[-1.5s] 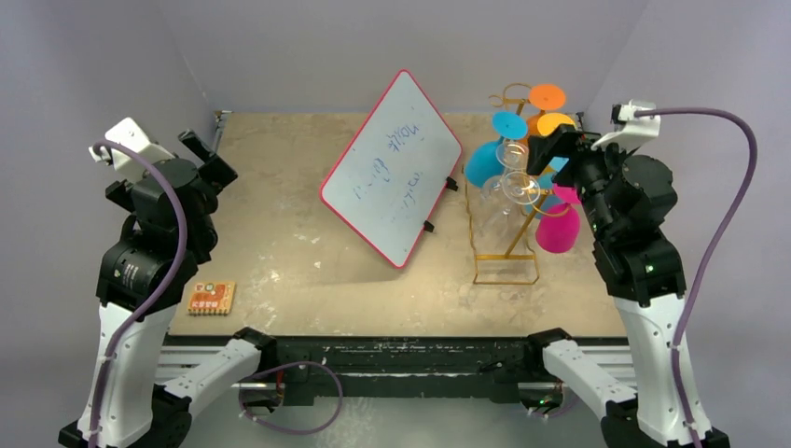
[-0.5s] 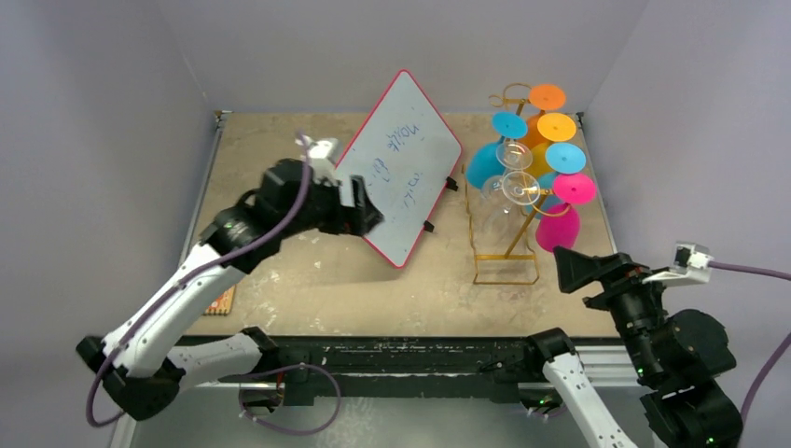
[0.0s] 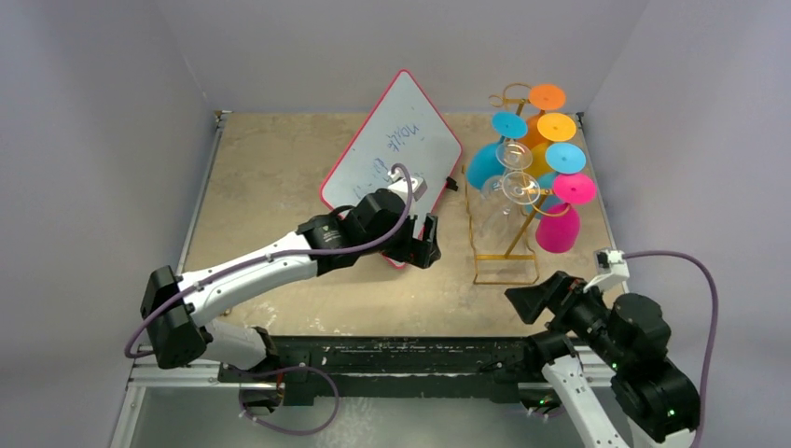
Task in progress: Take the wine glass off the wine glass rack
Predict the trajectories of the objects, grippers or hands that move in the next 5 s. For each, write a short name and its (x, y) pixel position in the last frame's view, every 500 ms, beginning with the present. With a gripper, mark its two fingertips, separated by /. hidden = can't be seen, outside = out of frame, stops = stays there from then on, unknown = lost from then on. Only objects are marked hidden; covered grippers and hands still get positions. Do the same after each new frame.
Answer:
red-framed whiteboard: (392, 168) (390, 165) (389, 162) (385, 151) (380, 126) (383, 112) (385, 102) stops
robot's left gripper: (406, 242)/(439, 254) (428, 249)/(459, 257) (415, 247)/(446, 251) (385, 229)/(415, 232) (359, 200)/(388, 203) (357, 177)/(385, 178) (364, 166)/(391, 164) (352, 185)/(382, 183) (392, 227)/(421, 226) (452, 272)/(475, 271) (469, 270)/(486, 268)
robot's right gripper: (509, 288)/(539, 292) (506, 299)/(536, 305) (508, 298)/(538, 305) (509, 295)/(539, 303) (509, 292)/(538, 300) (509, 291)/(538, 299) (507, 288)/(536, 297) (499, 277)/(530, 288) (503, 269)/(528, 287) (514, 262)/(536, 283) (520, 260)/(542, 281)

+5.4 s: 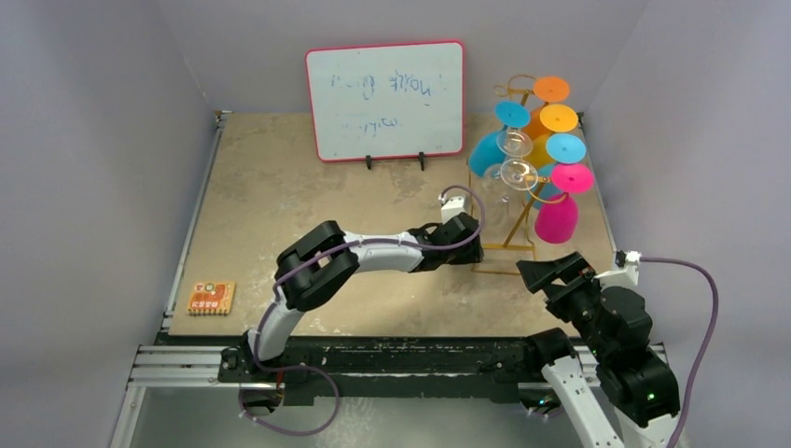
gold wire glass rack: (512, 191) (504, 170) (493, 157) (486, 155) stops
pink wine glass: (562, 204) (540, 180) (521, 167) (502, 165) (503, 165) (503, 165) (503, 165) (503, 165) (502, 164) (501, 164) (510, 161)
light blue wine glass: (555, 173) (544, 150) (529, 139) (515, 140) stops
deep blue wine glass: (496, 141) (495, 114) (494, 99) (488, 94) stops
yellow wine glass: (548, 141) (545, 123) (539, 114) stops
orange wine glass: (543, 110) (548, 96) stops
clear wine glass: (506, 198) (488, 164) (470, 144) (459, 137) stops
clear wine glass: (503, 168) (492, 138) (479, 120) (470, 115) stops
robot's left gripper: (463, 252)/(480, 252) (453, 221)/(469, 219) (432, 205)/(447, 203) (414, 207)/(434, 206) (390, 238)/(415, 236) (342, 235)/(375, 230) (279, 237)/(315, 225) (262, 240)/(299, 227) (276, 244)/(313, 234) (285, 249)/(322, 243) (286, 249)/(323, 243)
robot's right gripper: (520, 261)/(543, 281) (520, 254)/(546, 273) (521, 240)/(553, 258) (511, 197)/(546, 213) (535, 154)/(570, 174) (552, 140)/(576, 159) (542, 146)/(555, 161) (536, 145)/(542, 157) (526, 140)/(530, 150) (528, 140)/(529, 143) (530, 140)/(530, 140)

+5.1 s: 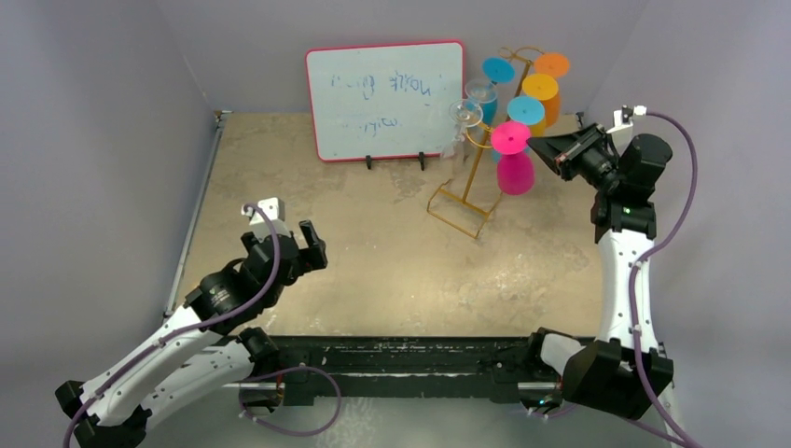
pink wine glass: (513, 160) (517, 158) (518, 153) (522, 154) (527, 162) (529, 167) (515, 196) (491, 232) (479, 248) (474, 248) (466, 246)
robot's left gripper: (285, 249)/(322, 242) (275, 246)/(313, 238) (276, 247)/(314, 239) (277, 247)/(314, 240) (277, 247)/(315, 240) (278, 248)/(316, 240) (284, 247)/(320, 239) (367, 236)/(392, 231) (446, 248)/(462, 247) (469, 247)/(470, 246) (465, 248)/(466, 248)
robot's right gripper: (531, 139)/(531, 139) (532, 140)/(532, 140) (536, 144)/(536, 144) (540, 144)/(540, 144) (540, 147)/(540, 147) (541, 155)/(541, 155) (532, 182)/(532, 182) (503, 227)/(503, 227) (492, 242)/(492, 242) (489, 245)/(489, 245) (480, 248)/(481, 248)

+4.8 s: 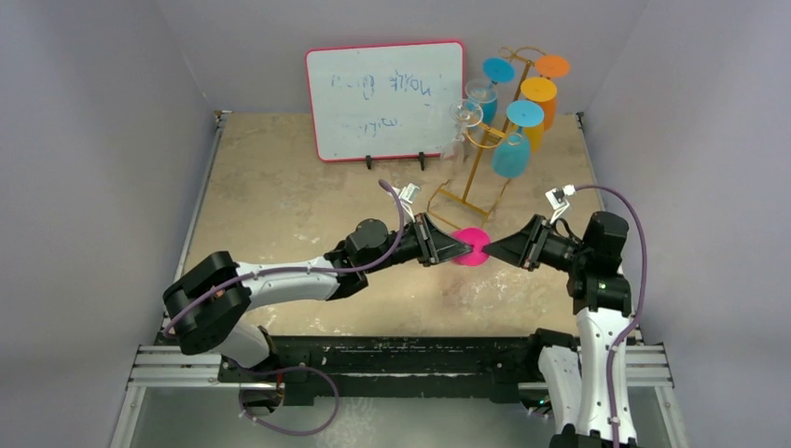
pink wine glass: (470, 246) (457, 246) (431, 257) (395, 260) (376, 255) (380, 238) (378, 241) (374, 243) (371, 247) (368, 251) (349, 235)
robot's left gripper: (470, 247)/(470, 247) (457, 249)/(457, 249) (406, 253)/(423, 257) (301, 241)/(331, 230) (285, 220)/(323, 203) (298, 212)/(317, 187) (326, 223)/(349, 204) (335, 232)/(356, 220) (344, 237)/(354, 235) (350, 243)/(351, 243) (331, 226)/(332, 226)
robot's right gripper: (483, 247)/(486, 248) (459, 251)/(459, 251) (432, 262)/(432, 262) (374, 296)/(374, 296) (376, 291)/(376, 291) (389, 278)/(389, 278) (395, 278)/(395, 278) (393, 275)/(393, 275) (395, 276)/(395, 276) (397, 278)/(395, 275) (395, 275)/(393, 253)

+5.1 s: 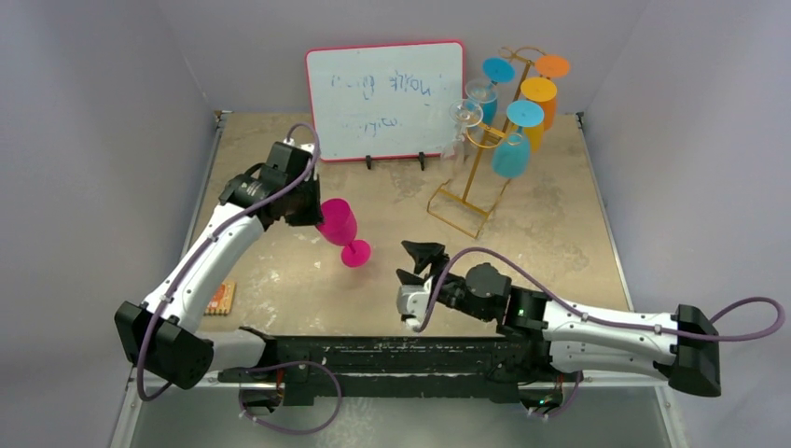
pink wine glass: (342, 229) (323, 203) (316, 199) stops
robot's left gripper: (321, 220)/(323, 220) (303, 194)/(305, 194) (294, 183)/(295, 183) (291, 195)/(297, 195) (285, 193)/(307, 191) (263, 194)/(293, 187) (232, 234)/(264, 218) (232, 235)/(264, 218) (234, 234)/(266, 218) (236, 234)/(269, 218) (230, 235)/(266, 217)
robot's right gripper: (396, 269)/(401, 243) (395, 250)/(430, 232) (394, 259)/(426, 259) (395, 265)/(426, 269) (404, 262)/(433, 270) (416, 260)/(444, 270) (467, 238)/(483, 260) (522, 198)/(540, 226) (556, 173)/(568, 196) (550, 135)/(564, 149) (545, 119)/(556, 139)

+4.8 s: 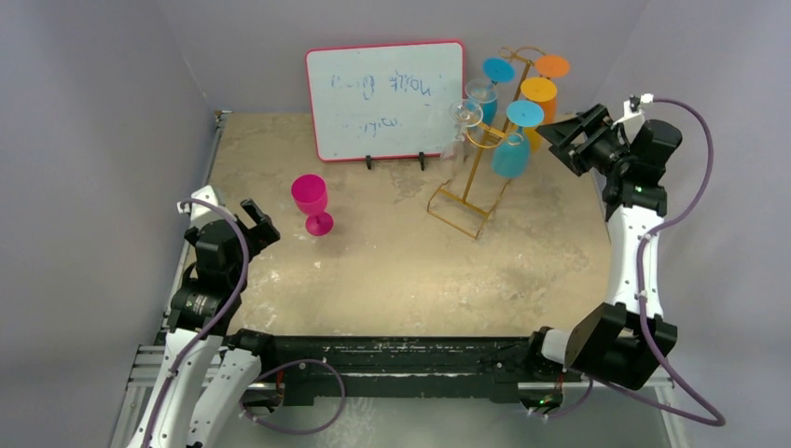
light blue wine glass: (515, 141) (515, 141) (515, 141) (515, 141) (518, 140) (528, 138) (528, 135) (533, 133) (537, 136) (540, 141) (555, 152)
robot's right gripper: (539, 128)/(551, 146) (545, 109)/(555, 131) (535, 106)/(544, 122) (537, 113)/(540, 120) (538, 113)/(539, 115) (539, 111)/(539, 112) (541, 109)/(541, 109) (547, 107)/(548, 107) (549, 112)/(549, 112) (551, 114)/(551, 114) (560, 136)/(560, 136)

